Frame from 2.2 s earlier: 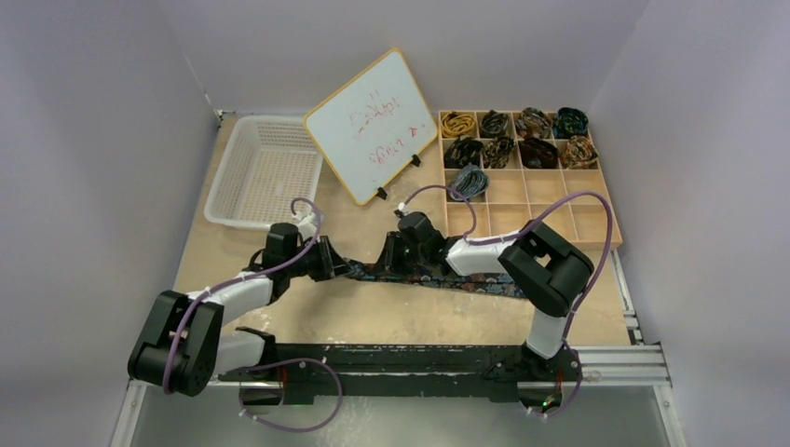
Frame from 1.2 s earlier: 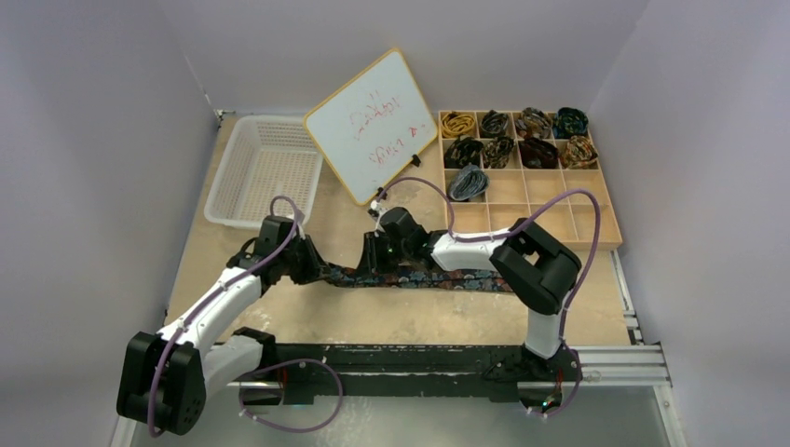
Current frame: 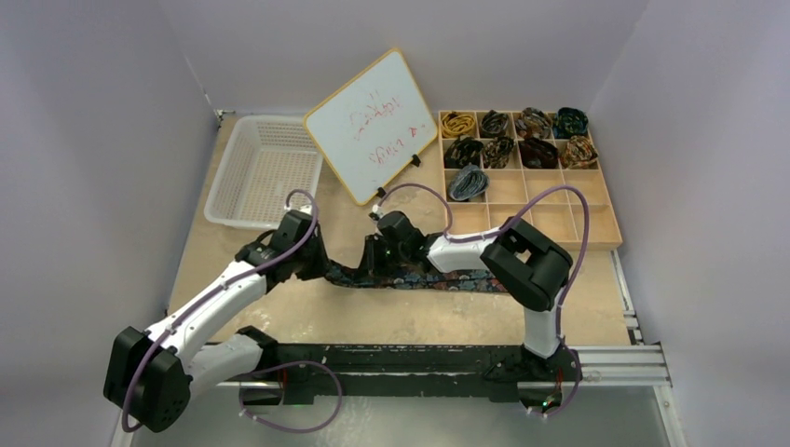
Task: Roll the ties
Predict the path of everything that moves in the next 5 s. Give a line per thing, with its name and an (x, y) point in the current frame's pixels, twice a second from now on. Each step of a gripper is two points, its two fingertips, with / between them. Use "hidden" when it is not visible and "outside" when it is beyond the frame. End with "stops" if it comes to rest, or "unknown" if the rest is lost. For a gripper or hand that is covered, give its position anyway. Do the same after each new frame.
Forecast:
robot's left gripper: (329, 271)/(332, 270) (327, 268)/(331, 268) (337, 271)/(341, 272) (361, 272)/(368, 273) (385, 272)/(401, 276) (371, 249)/(390, 250) (329, 265)/(346, 258) (332, 268)/(348, 261) (325, 280)/(342, 272) (322, 280)/(338, 272) (315, 281)/(331, 271)
robot's right gripper: (355, 277)/(357, 277) (370, 256)/(373, 256) (406, 247)/(410, 248) (415, 252)/(419, 253) (417, 244)/(429, 249) (400, 234)/(423, 229) (369, 274)/(379, 243) (367, 288)/(371, 256) (369, 288)/(373, 262) (358, 296)/(359, 281) (350, 305)/(353, 276)

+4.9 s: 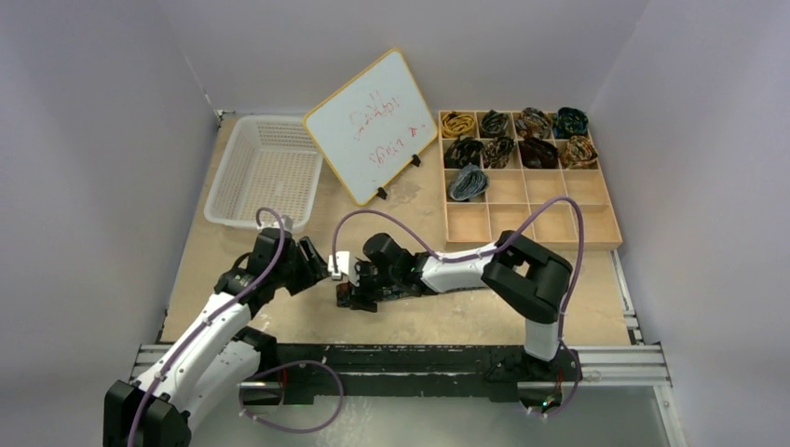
robot's left gripper: (316, 280)/(333, 271) (315, 282)/(331, 273) (318, 287)/(334, 277) (321, 294)/(335, 284) (324, 297)/(337, 287) (332, 302)/(345, 293) (342, 298)/(354, 293) (343, 293)/(355, 289) (346, 295)/(358, 291) (347, 292)/(359, 289) (349, 288)/(355, 286)
robot's right gripper: (351, 306)/(352, 284) (360, 252)/(382, 226) (378, 275)/(398, 275) (369, 285)/(384, 287) (371, 288)/(382, 290) stops

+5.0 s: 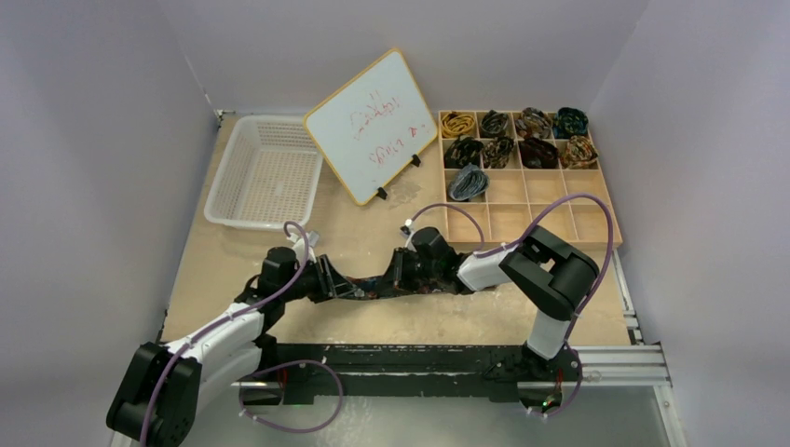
robot's left gripper: (349, 288)/(355, 286) (343, 280)/(349, 278) (336, 278)/(343, 275) (337, 275)/(345, 273) (328, 272)/(337, 271) (327, 272)/(336, 272) (328, 274)/(337, 274) (329, 275)/(338, 276) (334, 276)/(343, 277) (338, 277)/(347, 278) (353, 283)/(369, 286)
robot's right gripper: (375, 289)/(376, 289) (372, 274)/(376, 275) (370, 269)/(374, 270) (377, 273)/(382, 273) (373, 274)/(380, 274) (360, 273)/(365, 275) (350, 280)/(354, 281) (345, 282)/(348, 283) (346, 283)/(348, 283) (366, 267)/(370, 268) (399, 267)/(407, 270)

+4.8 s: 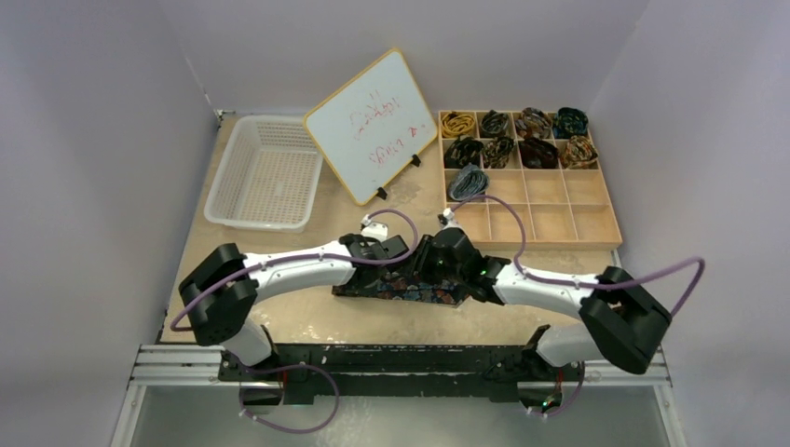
robot's left gripper: (348, 282)/(361, 285) (364, 280)/(388, 284) (338, 263)/(365, 259) (320, 270)/(345, 262) (327, 278)/(351, 271) (329, 275)/(353, 268) (314, 280)/(338, 270) stops
robot's right gripper: (397, 269)/(403, 272) (397, 270)/(418, 277) (387, 270)/(408, 276) (372, 281)/(384, 284) (376, 281)/(382, 282) (378, 279)/(390, 280) (366, 264)/(388, 247) (360, 292)/(372, 260) (365, 292)/(373, 260) (366, 288)/(371, 265) (361, 299)/(363, 280)

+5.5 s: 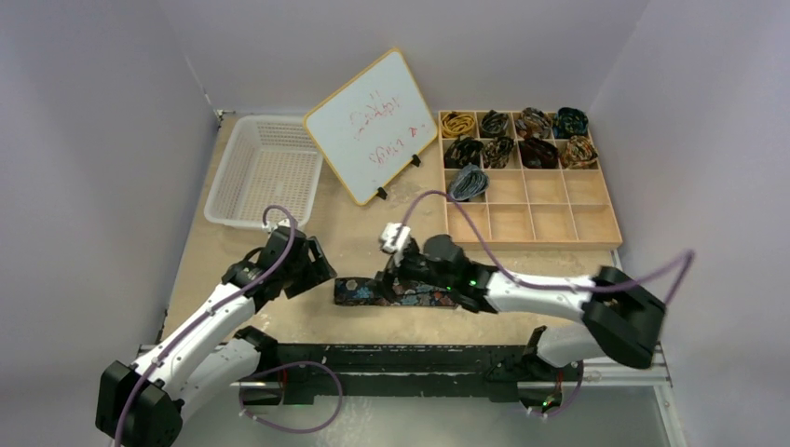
dark floral tie: (399, 293) (399, 293) (399, 293) (399, 291) (398, 291) (396, 291) (396, 290) (396, 290) (393, 287) (389, 283) (384, 281)
robot's left gripper: (311, 284)/(334, 273) (313, 287)/(337, 275) (314, 289)/(337, 278) (318, 285)/(342, 275) (326, 286)/(349, 277) (334, 283)/(353, 276) (340, 287)/(357, 281) (346, 284)/(359, 280) (345, 280)/(352, 279) (336, 276)/(344, 274) (336, 274)/(345, 272)
robot's right gripper: (366, 282)/(381, 251) (371, 278)/(389, 274) (366, 290)/(377, 291) (372, 287)/(378, 288) (372, 289)/(377, 290) (372, 287)/(376, 289) (373, 287)/(376, 289) (372, 288)/(376, 289) (371, 286)/(377, 288) (374, 267)/(380, 268) (380, 269)/(388, 269)

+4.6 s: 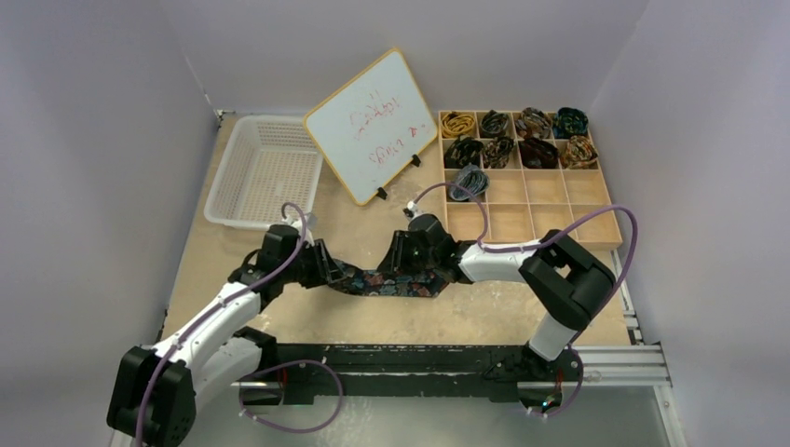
robot's left gripper: (338, 276)/(345, 274) (333, 272)/(342, 271) (329, 275)/(339, 275) (328, 275)/(340, 275) (344, 274)/(366, 277) (374, 275)/(398, 280) (352, 255)/(378, 254) (322, 267)/(345, 259) (326, 280)/(347, 271) stops
robot's right gripper: (378, 269)/(384, 269) (378, 267)/(385, 267) (370, 272)/(374, 273) (388, 257)/(394, 258) (405, 259)/(415, 263) (404, 255)/(422, 262) (386, 260)/(403, 266) (374, 274)/(386, 277) (375, 279)/(385, 281) stops

